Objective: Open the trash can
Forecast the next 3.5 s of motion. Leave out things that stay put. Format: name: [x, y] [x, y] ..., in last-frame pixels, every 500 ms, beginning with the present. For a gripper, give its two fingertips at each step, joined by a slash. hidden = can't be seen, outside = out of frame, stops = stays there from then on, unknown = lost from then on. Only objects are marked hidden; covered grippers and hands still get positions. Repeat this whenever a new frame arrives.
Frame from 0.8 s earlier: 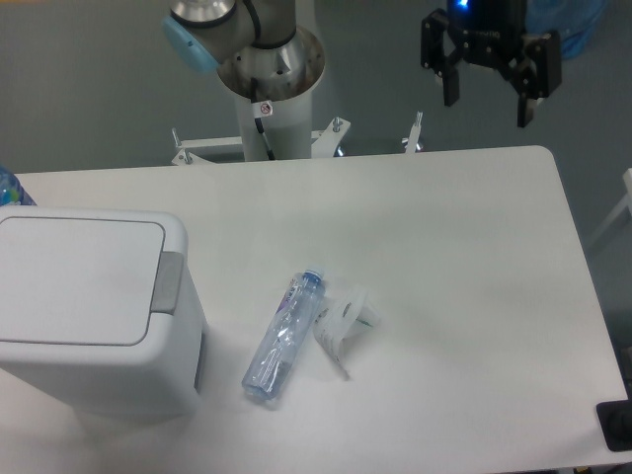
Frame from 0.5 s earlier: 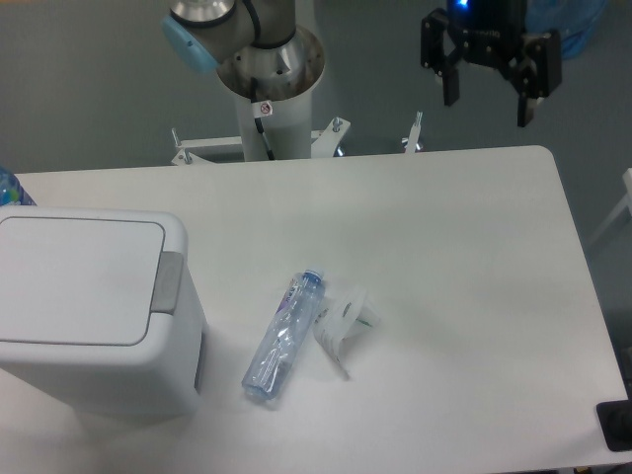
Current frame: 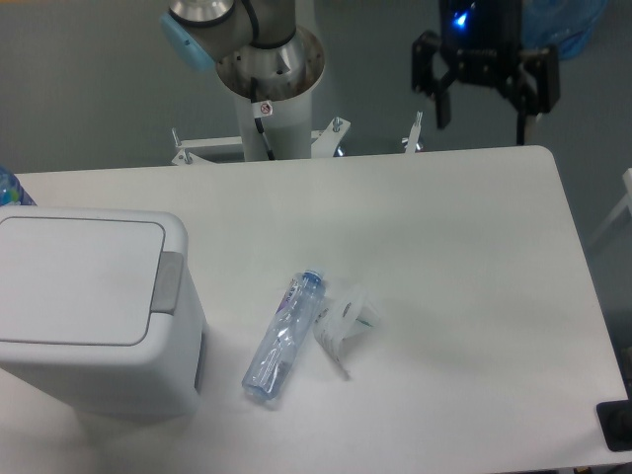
gripper: [530, 134]/[456, 119] [462, 215]/[379, 220] [367, 257]/[285, 266] [296, 291]/[216, 293] [264, 296]/[186, 295] stops

